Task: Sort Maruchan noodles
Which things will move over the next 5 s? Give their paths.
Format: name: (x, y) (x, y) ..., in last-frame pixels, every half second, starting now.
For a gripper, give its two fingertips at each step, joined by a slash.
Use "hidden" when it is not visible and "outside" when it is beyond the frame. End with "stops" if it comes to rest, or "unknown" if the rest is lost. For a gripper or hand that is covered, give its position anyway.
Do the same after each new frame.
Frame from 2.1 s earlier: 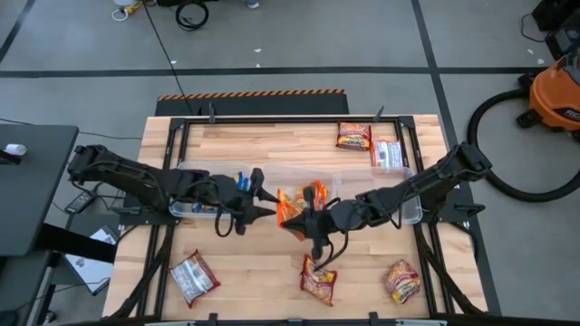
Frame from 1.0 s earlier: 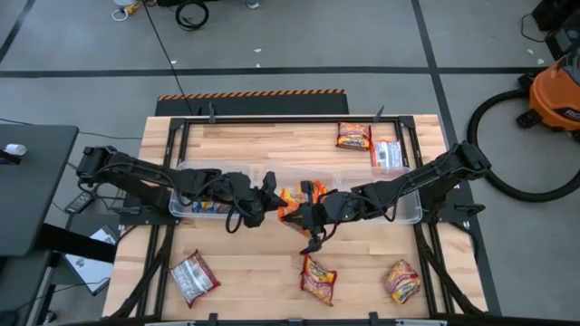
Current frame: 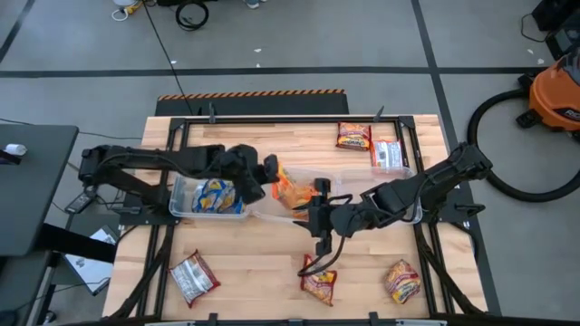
orange noodle packet: (287, 187) (291, 190) (294, 193) (297, 197) stops
robot's left gripper: (278, 180)/(278, 180) (284, 187)/(283, 187) (287, 192)/(287, 192) (291, 191)/(290, 191) (297, 192)/(297, 192) (305, 190)/(301, 192) (305, 182)/(297, 186) (282, 180)/(277, 189) (239, 180)/(238, 191) (235, 185)/(234, 197) (235, 178)/(236, 189)
robot's right gripper: (293, 221)/(293, 208) (293, 216)/(294, 204) (293, 216)/(294, 205) (294, 219)/(295, 207) (325, 198)/(329, 188) (347, 166)/(353, 159) (350, 140)/(358, 137) (371, 138)/(380, 139) (378, 154)/(387, 155) (380, 155)/(389, 158) (361, 134)/(370, 137)

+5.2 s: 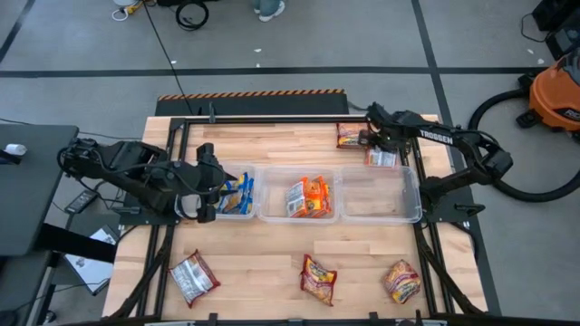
orange and white noodle packet: (382, 153) (377, 148) (376, 145) (377, 146) (378, 146) (376, 145) (365, 145) (351, 138) (341, 134) (327, 150) (306, 175)
dark red noodle packet: (353, 136) (349, 134) (347, 132) (347, 132) (347, 132) (344, 132) (339, 132) stops
robot's left gripper: (236, 179)/(236, 191) (237, 183)/(238, 195) (237, 180)/(238, 192) (238, 179)/(239, 190) (238, 179)/(239, 190) (238, 179)/(239, 191) (238, 179)/(239, 191) (238, 185)/(238, 196) (237, 184)/(238, 196) (230, 170)/(231, 182) (225, 184)/(225, 196)
robot's right gripper: (373, 147)/(382, 149) (364, 160)/(374, 162) (355, 150)/(364, 147) (359, 157)/(365, 150) (361, 154)/(365, 149) (361, 152)/(362, 151) (362, 137)/(363, 136) (356, 125)/(356, 125) (344, 122)/(344, 122) (320, 144)/(320, 144) (294, 172)/(295, 172)

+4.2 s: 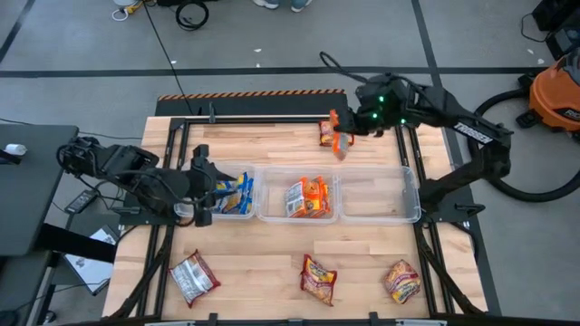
orange and white noodle packet: (339, 135) (319, 160) (298, 185) (288, 195) (283, 196) stops
robot's left gripper: (236, 180)/(236, 192) (228, 175)/(228, 187) (222, 193)/(221, 205) (222, 191)/(222, 204) (224, 189)/(224, 201) (226, 191)/(227, 203) (226, 191)/(227, 204) (222, 197)/(222, 210) (223, 196)/(223, 209) (222, 202)/(222, 215) (223, 183)/(225, 195)
robot's right gripper: (334, 129)/(334, 129) (308, 153)/(308, 153) (286, 180)/(287, 180) (277, 192)/(277, 192) (275, 190)/(275, 190) (279, 187)/(280, 187) (281, 191)/(284, 191) (289, 181)/(296, 179) (317, 143)/(324, 141) (352, 129)/(361, 128) (355, 129)/(363, 129)

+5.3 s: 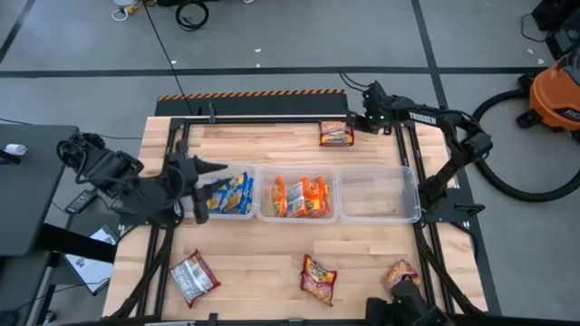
dark red noodle packet: (336, 133) (333, 133) (330, 131) (332, 127) (346, 121) (347, 112) (349, 109) (348, 119) (346, 136) (344, 153) (354, 175)
robot's left gripper: (227, 167)/(231, 179) (232, 149)/(238, 160) (232, 149)/(238, 161) (233, 149)/(238, 161) (232, 149)/(238, 161) (233, 149)/(238, 160) (221, 173)/(223, 184) (221, 163)/(223, 175) (221, 163)/(223, 175) (219, 167)/(221, 178) (211, 165)/(214, 175)
robot's right gripper: (353, 129)/(360, 130) (346, 135)/(352, 137) (344, 133)/(345, 134) (342, 121)/(342, 121) (346, 114)/(346, 114) (352, 105)/(352, 105) (357, 102)/(357, 102) (355, 101)/(355, 101) (351, 110)/(351, 110) (347, 137)/(347, 137) (356, 180)/(356, 180)

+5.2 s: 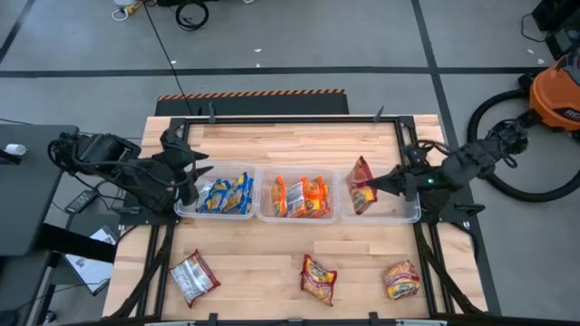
dark red noodle packet: (362, 186) (360, 186) (355, 190) (350, 193) stops
robot's right gripper: (366, 183)/(366, 183) (373, 171)/(373, 171) (358, 186)/(358, 186) (352, 191)/(352, 191) (345, 192)/(347, 192) (342, 187)/(344, 187) (335, 221)/(336, 218) (353, 305)/(353, 300) outside (395, 293)/(397, 289) (394, 292)/(397, 288)

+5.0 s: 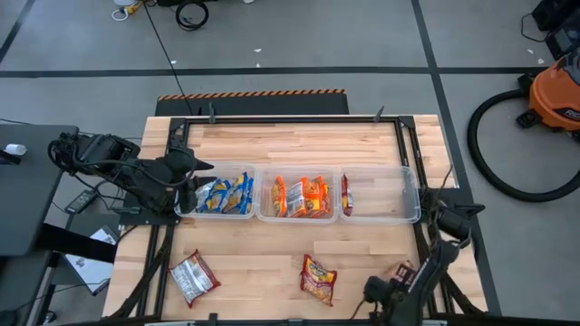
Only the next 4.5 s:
robot's right gripper: (394, 292)/(397, 288) (400, 289)/(405, 283) (405, 294)/(409, 286) (408, 317)/(411, 308) (421, 310)/(424, 302) (417, 288)/(419, 280) (388, 288)/(388, 280) (403, 300)/(388, 290) (402, 303)/(387, 296) (399, 287)/(385, 286)

